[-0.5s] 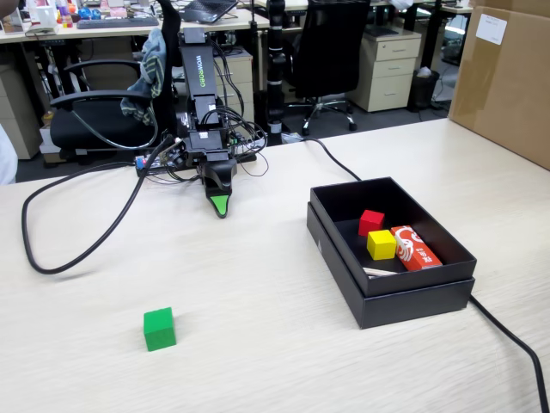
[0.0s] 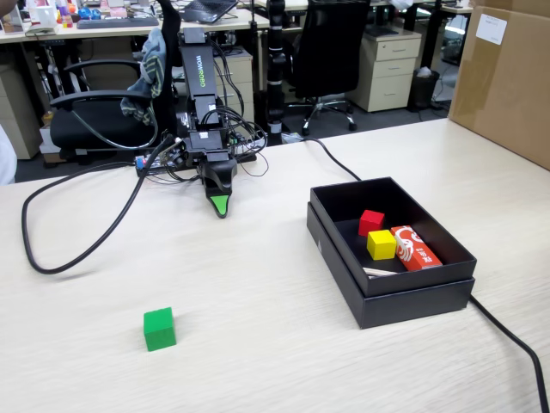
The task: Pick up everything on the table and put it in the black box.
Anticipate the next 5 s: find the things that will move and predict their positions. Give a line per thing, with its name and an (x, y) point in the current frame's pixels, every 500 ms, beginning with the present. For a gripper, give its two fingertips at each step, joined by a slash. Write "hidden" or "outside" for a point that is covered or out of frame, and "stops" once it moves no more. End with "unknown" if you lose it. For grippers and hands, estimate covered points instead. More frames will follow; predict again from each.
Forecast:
green cube: (159, 329) (159, 329) (159, 329) (159, 329) (159, 329) (159, 329) (180, 280) (201, 232) (227, 196) (272, 210) (318, 225)
black robot gripper: (222, 217)/(222, 213) (222, 201)/(218, 202) (222, 185)/(215, 190) (171, 207)/(174, 216) (157, 311)/(161, 299) (156, 334)/(160, 313) (182, 288)/(180, 272) (208, 242)/(200, 230) (238, 208)/(225, 199) (287, 220)/(269, 210) (335, 233)/(314, 220)

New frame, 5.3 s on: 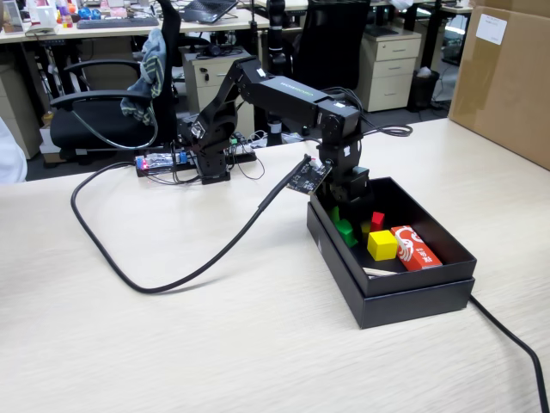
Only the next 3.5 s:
black robot gripper: (364, 240)/(341, 226) (318, 221)/(301, 216) (271, 203)/(260, 206) (233, 190)/(228, 199) (232, 199)/(228, 204) (230, 209)/(228, 209) (229, 215)/(229, 213) (229, 215)/(229, 213)

